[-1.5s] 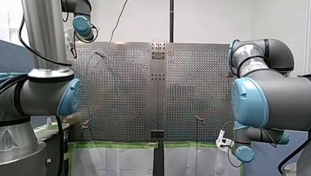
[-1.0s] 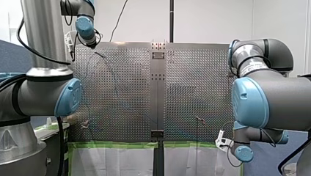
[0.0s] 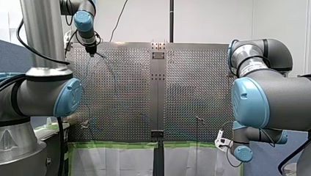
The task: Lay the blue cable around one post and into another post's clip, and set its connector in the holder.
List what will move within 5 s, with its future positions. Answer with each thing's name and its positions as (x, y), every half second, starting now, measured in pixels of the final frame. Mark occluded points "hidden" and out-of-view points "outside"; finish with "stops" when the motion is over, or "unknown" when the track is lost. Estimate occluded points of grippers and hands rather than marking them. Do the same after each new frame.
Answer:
robot's left gripper: (93, 52) (87, 54) (86, 54) (87, 54) (87, 54) (92, 55) (103, 66) (111, 81) (122, 88) (134, 96) (145, 106)
robot's right gripper: (229, 145) (228, 145) (228, 145) (228, 145) (228, 145) (228, 145) (227, 145) (226, 145) (223, 147) (228, 147) (228, 136)

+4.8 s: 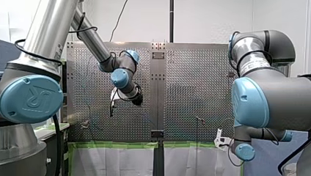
robot's left gripper: (141, 102) (152, 112) (153, 112) (155, 111) (159, 113) (166, 114) (165, 122) (162, 135) (164, 146) (167, 141) (168, 132)
robot's right gripper: (229, 142) (228, 131) (226, 132) (226, 132) stops

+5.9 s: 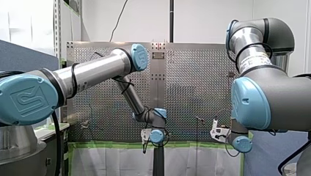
robot's left gripper: (163, 132) (161, 132) (162, 132) (164, 132) (164, 132) (164, 132) (165, 133) (171, 130) (172, 130) (174, 129) (176, 129)
robot's right gripper: (224, 131) (224, 131) (224, 131) (225, 131) (225, 130) (226, 130) (226, 130) (227, 130) (233, 130) (236, 129) (238, 129)

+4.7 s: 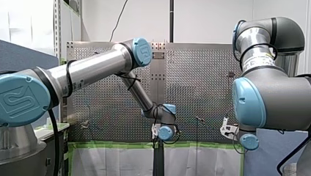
robot's left gripper: (175, 128) (177, 129) (182, 127) (185, 126) (187, 126) (185, 126) (186, 128) stops
robot's right gripper: (236, 129) (240, 128) (244, 127) (248, 127) (249, 126) (248, 125) (248, 124) stops

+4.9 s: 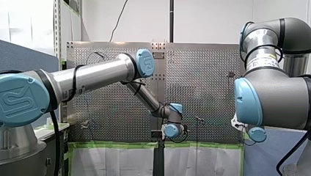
robot's left gripper: (185, 129) (184, 129) (185, 126) (185, 125) (185, 125) (187, 125) (189, 123) (193, 124) (194, 123) (194, 123) (191, 114)

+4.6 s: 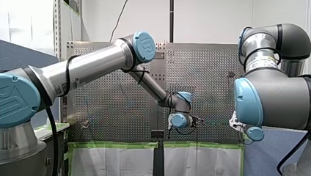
robot's left gripper: (194, 122) (190, 112) (185, 103) (179, 97) (174, 89) (165, 81) (157, 73) (150, 85) (148, 91) (140, 97) (131, 107)
robot's right gripper: (244, 123) (243, 123) (243, 124) (242, 124) (241, 124) (241, 124) (240, 124) (240, 124) (238, 123) (238, 120) (237, 112)

